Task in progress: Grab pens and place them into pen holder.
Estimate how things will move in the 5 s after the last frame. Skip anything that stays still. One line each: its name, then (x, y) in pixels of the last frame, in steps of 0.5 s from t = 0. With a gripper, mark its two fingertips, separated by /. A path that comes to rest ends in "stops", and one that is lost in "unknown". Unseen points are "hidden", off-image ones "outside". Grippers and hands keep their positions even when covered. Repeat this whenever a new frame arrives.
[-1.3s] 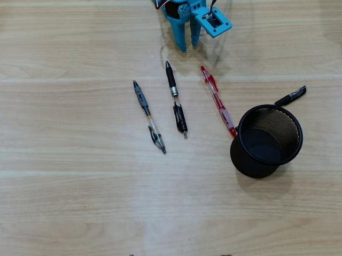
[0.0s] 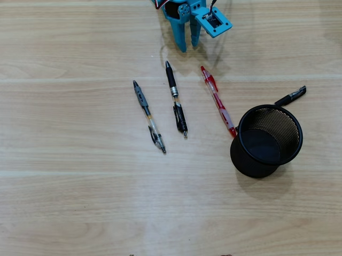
grey and clear pen: (149, 117) (149, 117) (149, 117) (149, 117) (149, 117) (149, 117) (169, 118) (218, 121) (267, 124) (283, 141) (273, 147)
gripper: (192, 48)/(187, 51) (192, 48)/(187, 51) (192, 48)/(187, 51) (185, 49)/(179, 52) (175, 36)/(168, 39) (144, 92)/(136, 96) (150, 94)/(142, 98) (146, 102)/(144, 104) (229, 121)/(224, 122) (282, 143)/(278, 145) (287, 145)/(267, 154)

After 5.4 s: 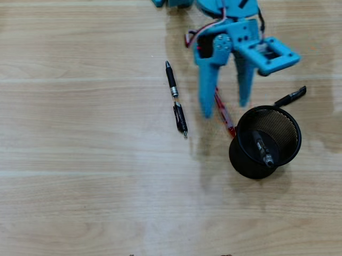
black retractable pen: (176, 99) (179, 99) (182, 100) (224, 97) (302, 99) (298, 131) (287, 140) (268, 150) stops
red pen: (219, 101) (219, 101) (219, 101) (219, 101) (219, 101) (219, 101) (219, 101) (219, 101) (219, 99) (220, 95) (191, 132)
gripper: (241, 113)/(220, 121) (191, 74)/(176, 84) (187, 83)/(174, 91) (188, 103)/(185, 105) (300, 108)/(295, 110) (288, 129)/(284, 131) (296, 131)/(285, 136) (212, 84)/(201, 90) (222, 79)/(209, 86) (219, 83)/(213, 85) (205, 88)/(205, 88)

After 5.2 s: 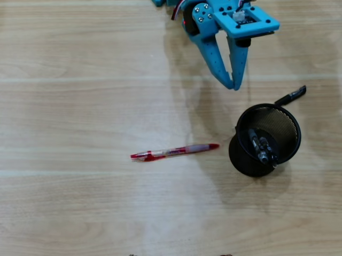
red pen: (175, 152) (172, 156) (172, 156) (172, 156) (172, 156) (172, 156) (172, 153) (172, 149) (147, 129) (232, 109) (289, 119)
gripper: (233, 93)/(232, 93) (227, 115)/(223, 116) (185, 132)/(179, 137) (189, 132)/(192, 139) (186, 145)/(188, 152) (183, 151)/(184, 156) (183, 150)/(184, 156) (191, 136)/(192, 139) (169, 131)/(168, 134) (231, 99)/(226, 100) (299, 120)/(294, 122)

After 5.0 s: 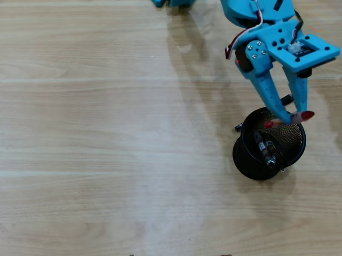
grey and clear pen: (264, 149) (262, 149) (263, 149) (263, 149) (262, 155) (260, 167) (262, 175) stops
black retractable pen: (274, 153) (277, 152) (278, 152) (278, 153) (279, 158) (279, 170) (281, 180) stops
red pen: (289, 119) (268, 146) (271, 147) (272, 148) (271, 154) (271, 168) (272, 178) stops
clear pen with black cap: (271, 108) (271, 108) (271, 108) (271, 108) (271, 108) (272, 110) (276, 113) (281, 92) (299, 136) (304, 158) (298, 171)
black mesh pen holder: (269, 143) (269, 143) (269, 143) (269, 143) (268, 149) (268, 160) (271, 168) stops
gripper: (299, 120)/(294, 122) (306, 130)/(293, 136) (308, 91)/(299, 97) (296, 38)/(284, 39) (298, 97)/(287, 97) (288, 109)/(278, 109) (280, 105)/(277, 105) (295, 72)/(291, 73) (301, 140)/(297, 142) (302, 160)/(298, 162) (306, 163)/(293, 168)

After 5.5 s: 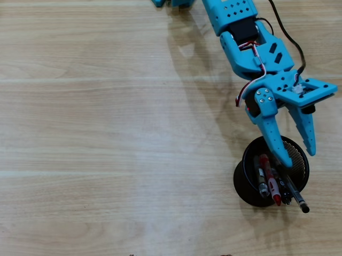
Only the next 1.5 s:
gripper: (312, 161)/(298, 167) (331, 104)/(323, 107) (199, 19)/(198, 22) (198, 23)/(198, 24)

